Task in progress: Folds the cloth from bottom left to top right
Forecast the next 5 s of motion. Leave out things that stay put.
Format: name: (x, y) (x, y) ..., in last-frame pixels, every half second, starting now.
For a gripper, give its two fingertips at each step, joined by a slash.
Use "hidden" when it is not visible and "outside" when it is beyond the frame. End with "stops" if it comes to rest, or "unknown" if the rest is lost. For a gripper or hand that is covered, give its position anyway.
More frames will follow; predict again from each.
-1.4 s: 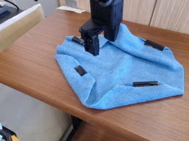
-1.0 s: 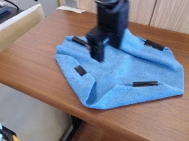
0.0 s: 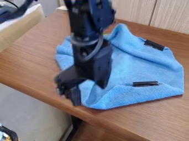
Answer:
blue cloth: (119, 68) (119, 68) (119, 68) (121, 66) (123, 63) (123, 57) (124, 53) stops
black robot gripper: (77, 105)/(104, 88) (77, 120)/(102, 104) (91, 112)/(102, 107) (96, 101)/(105, 97) (102, 89)/(108, 86) (121, 52)/(127, 50) (132, 33)/(137, 31) (132, 41)/(137, 39) (128, 44)/(136, 41) (124, 45)/(136, 41) (122, 46)/(139, 39)

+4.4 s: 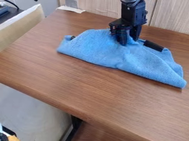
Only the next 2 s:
black robot gripper: (124, 45)/(136, 41) (122, 46)/(139, 39) (123, 29)/(143, 23) (119, 25)/(143, 18) (117, 24)/(142, 16)

